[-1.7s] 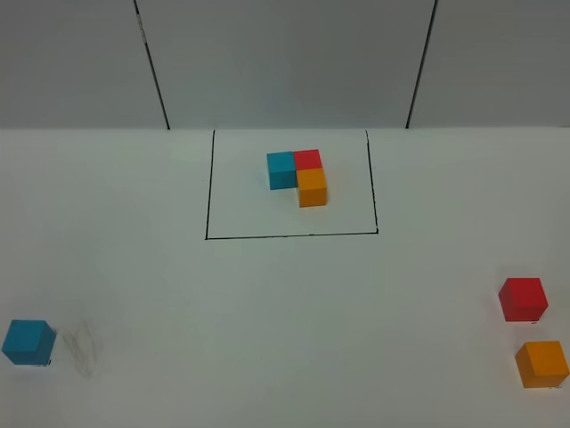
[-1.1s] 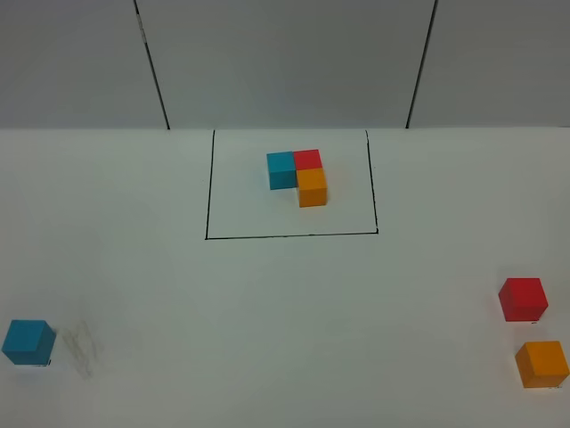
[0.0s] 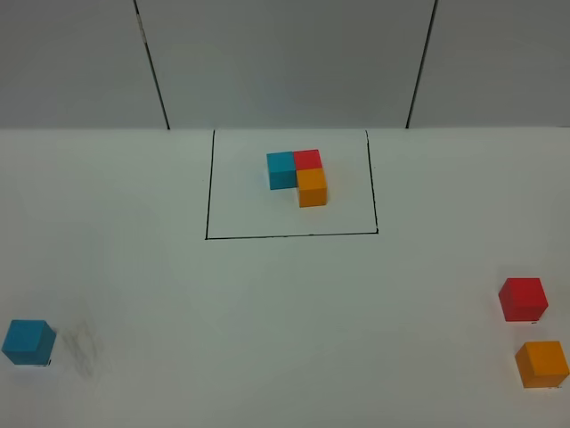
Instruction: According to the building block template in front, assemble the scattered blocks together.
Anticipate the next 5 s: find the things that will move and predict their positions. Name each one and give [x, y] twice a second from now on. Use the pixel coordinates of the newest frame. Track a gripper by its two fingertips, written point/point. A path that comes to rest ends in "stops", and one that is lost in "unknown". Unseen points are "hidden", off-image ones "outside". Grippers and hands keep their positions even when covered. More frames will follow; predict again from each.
left gripper: outside outside outside outside outside [3, 294]/[0, 291] [8, 305]/[0, 301] [16, 314]/[0, 309] [25, 318]/[0, 313] [33, 321]/[0, 317] [33, 323]/[0, 319]

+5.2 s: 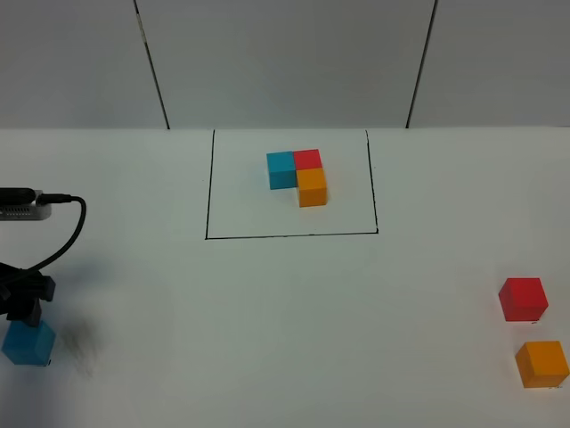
blue cube: [28, 342] [28, 342] [28, 342] [28, 342] [23, 339] [13, 329] [6, 290] [53, 250] [131, 267] [204, 284] [216, 284]
left gripper: [33, 325]/[0, 320] [40, 346]/[0, 341] [54, 354]/[0, 348] [55, 355]/[0, 350] [43, 352]/[0, 346] [34, 342]/[0, 336] [21, 303]/[3, 291] [63, 266]/[34, 236] [140, 288]/[124, 252] [210, 309]/[207, 268] [222, 308]/[222, 269]

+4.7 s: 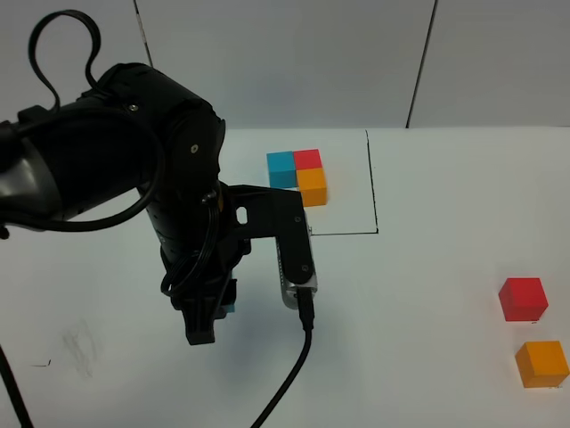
blue cube: [213, 289] [218, 281] [226, 276] [252, 281] [259, 281] [259, 297] stops
left gripper: [219, 314]/[218, 274] [224, 305]/[224, 267] [232, 298]/[233, 262] [254, 303]/[257, 268] [262, 303]/[264, 270] [262, 319]/[264, 285] [263, 322]/[265, 287] [261, 324]/[264, 282] [254, 322]/[259, 271] [246, 320]/[251, 260] [185, 325]/[178, 260]

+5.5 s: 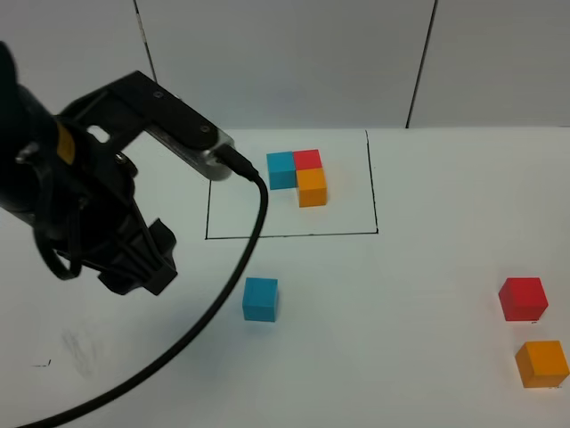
left gripper: [120, 289]/[153, 236] [25, 250]/[55, 183] outside outside outside outside outside outside outside outside outside

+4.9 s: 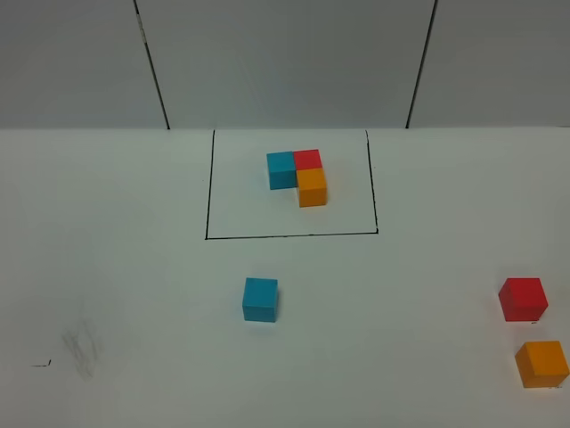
right gripper: outside outside outside outside outside outside outside outside outside [565, 332]/[568, 361] [556, 305]/[568, 335]

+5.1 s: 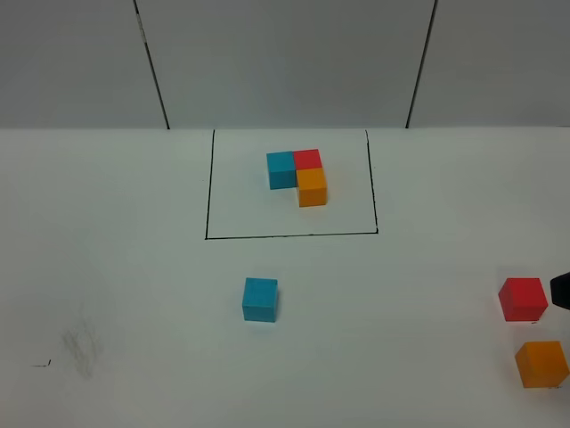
right gripper: [554, 300]/[568, 330] [547, 308]/[568, 333] [567, 281]/[568, 310] [548, 281]/[568, 299] [551, 266]/[568, 280] [551, 270]/[568, 274] [541, 255]/[568, 251] [530, 247]/[568, 237] [515, 275]/[568, 266] [499, 287]/[567, 278] [489, 303]/[558, 293]

